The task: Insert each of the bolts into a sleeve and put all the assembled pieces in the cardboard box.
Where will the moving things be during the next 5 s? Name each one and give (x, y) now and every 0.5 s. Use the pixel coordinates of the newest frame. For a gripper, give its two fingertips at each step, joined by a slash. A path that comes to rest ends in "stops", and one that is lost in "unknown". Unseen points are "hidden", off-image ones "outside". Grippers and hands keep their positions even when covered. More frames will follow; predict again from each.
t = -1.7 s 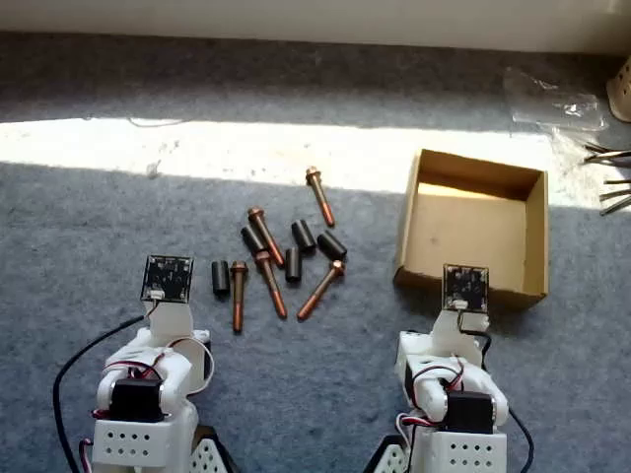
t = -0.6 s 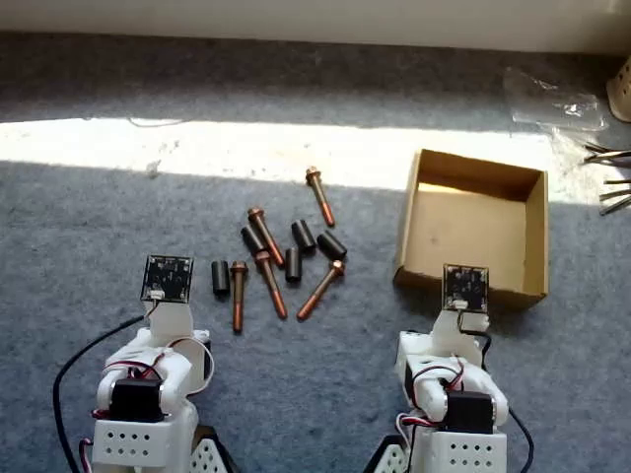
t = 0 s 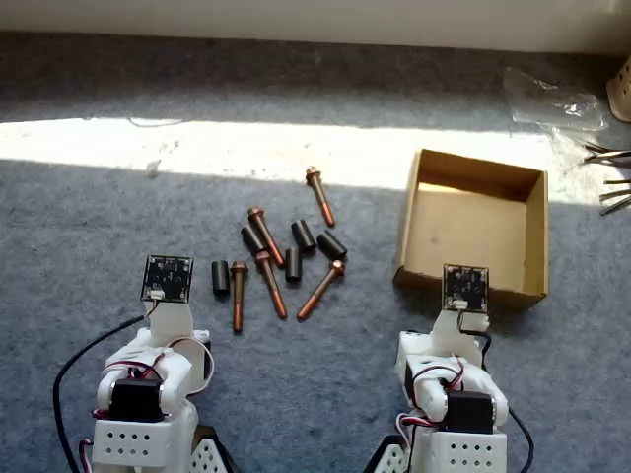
left gripper: (185, 332)/(192, 332) (185, 332)/(192, 332) (185, 332)/(192, 332) (185, 331)/(192, 331) (185, 325)/(192, 326) (181, 304)/(188, 306) (179, 281)/(186, 283) stops
right gripper: (433, 333)/(440, 333) (431, 333)/(438, 333) (430, 333)/(437, 332) (420, 334)/(427, 332) (402, 334)/(408, 330) (403, 320)/(409, 316) (410, 302)/(417, 298) (399, 281)/(408, 276) (377, 254)/(388, 247) (341, 232)/(365, 220) (321, 236)/(348, 222)

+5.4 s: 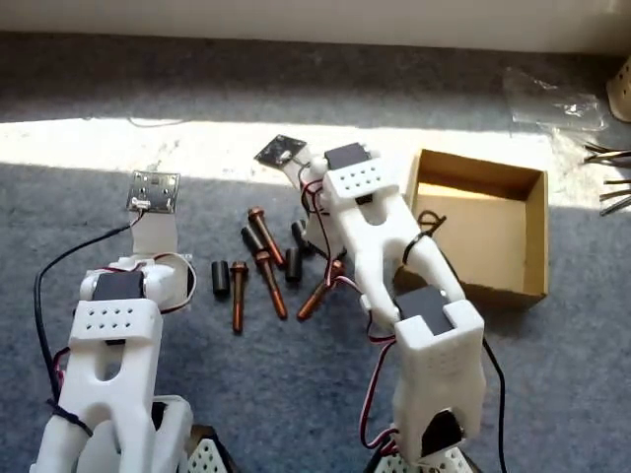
left gripper: (177, 281)/(184, 281) (177, 281)/(184, 281) (177, 281)/(184, 281) (177, 281)/(184, 281) (177, 281)/(184, 281) (177, 281)/(184, 281) (186, 278)/(194, 279) (199, 274)/(210, 276) (218, 273)/(239, 277) (234, 274)/(264, 280) (231, 275)/(260, 280)
right gripper: (319, 242)/(347, 229) (316, 247)/(345, 232) (314, 250)/(343, 236) (314, 249)/(339, 236) (323, 221)/(343, 211) (339, 206)/(359, 195) (342, 225)/(363, 214) (336, 258)/(355, 245) (338, 269)/(358, 256) (342, 273)/(362, 261) (343, 274)/(363, 263)

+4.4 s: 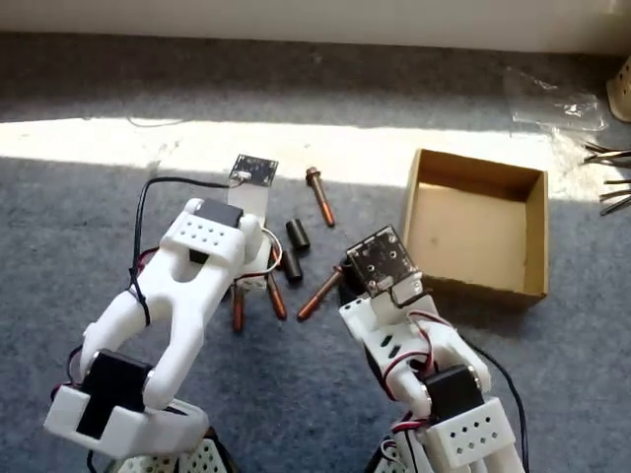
black cylindrical sleeve: (351, 271) (352, 272) (353, 273) (351, 274) (341, 278) (330, 274) (314, 267) (306, 264) (305, 264) (302, 249) (295, 251)
copper-coloured flange bolt: (239, 296) (239, 296) (239, 296) (238, 295) (234, 294) (230, 281) hidden (233, 219) (225, 196) (224, 188) (260, 190)
left gripper: (235, 274)/(264, 280) (231, 275)/(261, 280) (228, 276)/(257, 281) (228, 277)/(255, 281) (231, 275)/(248, 279) (230, 261)/(244, 265) (219, 223)/(233, 228) (222, 203)/(236, 207) (215, 178)/(233, 182) (215, 171)/(235, 172) (251, 171)/(273, 174)
right gripper: (342, 273)/(362, 261) (343, 274)/(363, 262) (343, 275)/(364, 264) (341, 276)/(362, 265) (331, 281)/(352, 270) (320, 279)/(341, 267) (302, 274)/(324, 262) (294, 271)/(317, 260) (293, 271)/(317, 259) (288, 255)/(315, 244) (282, 258)/(307, 246)

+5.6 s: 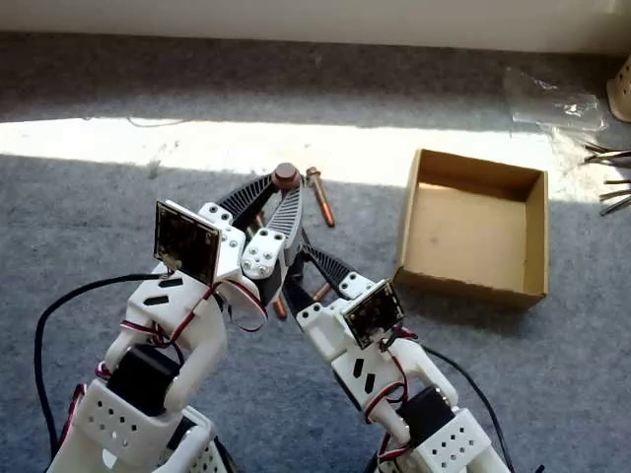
copper-coloured flange bolt: (285, 197) (278, 209) (282, 217) (289, 226) (298, 232) (296, 229) (290, 226) (289, 229) (289, 235) (290, 241) (290, 244)
left gripper: (276, 176)/(300, 181) (266, 190)/(291, 195) (270, 198)/(294, 204) (278, 207)/(302, 213) (288, 213)/(312, 221) (286, 209)/(310, 216) (278, 205)/(302, 211) (276, 209)/(300, 213) (277, 217)/(300, 221) (278, 224)/(300, 228) (278, 228)/(300, 231)

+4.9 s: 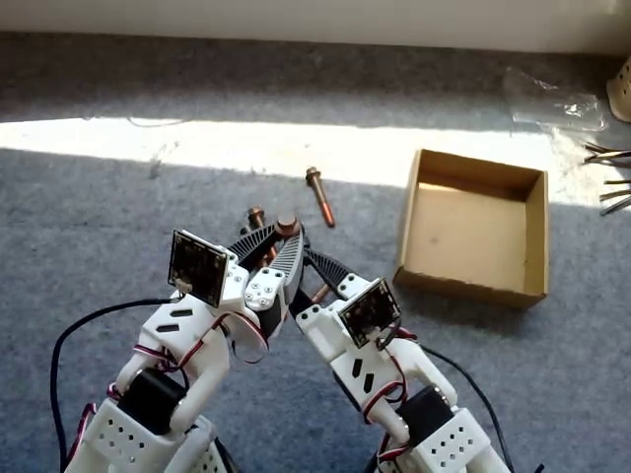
black cylindrical sleeve: hidden hidden hidden hidden hidden (290, 256) hidden hidden hidden (381, 251) (434, 223)
copper-coloured flange bolt: (290, 243) (290, 245) (290, 245) (290, 255) (290, 259) (290, 259) (290, 259) (315, 259) (346, 260) (381, 255) (433, 228)
left gripper: (278, 228)/(300, 231) (279, 230)/(301, 233) (279, 230)/(301, 233) (280, 228)/(309, 235) (280, 228)/(313, 236) (278, 215)/(323, 231) (274, 201)/(322, 219) (235, 202)/(271, 214) (188, 207)/(207, 212) (152, 215)/(158, 215) (157, 237)/(163, 237)
right gripper: (281, 262)/(305, 250) (281, 262)/(305, 250) (281, 262)/(305, 250) (281, 262)/(305, 250) (281, 262)/(305, 250) (281, 262)/(305, 250) (281, 262)/(305, 250) (305, 262)/(329, 252) (335, 261)/(359, 254) (369, 256)/(393, 251) (419, 230)/(446, 228)

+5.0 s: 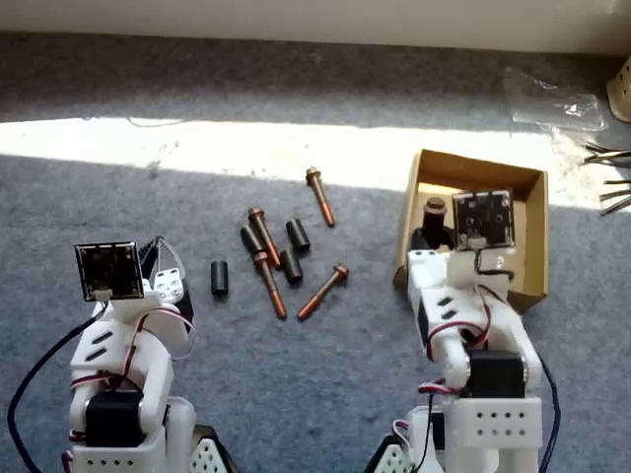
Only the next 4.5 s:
black cylindrical sleeve: (434, 223) hidden hidden hidden hidden (416, 227) hidden (417, 227) stops
copper-coloured flange bolt: (433, 228) (425, 229) (424, 232) (422, 236) (421, 236) (418, 237) hidden (418, 237) stops
left gripper: (157, 237)/(163, 237) (159, 235)/(165, 235) (159, 235)/(165, 235) (159, 235)/(165, 235) (159, 235)/(165, 235) (159, 235)/(165, 235) (154, 235)/(160, 235) (143, 235)/(149, 235) (138, 235)/(144, 235) (131, 236)/(137, 235)
right gripper: (419, 230)/(446, 228) (415, 223)/(438, 222) (414, 225)/(436, 224) (412, 227)/(434, 226) (411, 226)/(441, 224) (430, 204)/(461, 203) (378, 211)/(407, 204) (340, 232)/(368, 220) (314, 247)/(340, 231) (299, 246)/(325, 229)

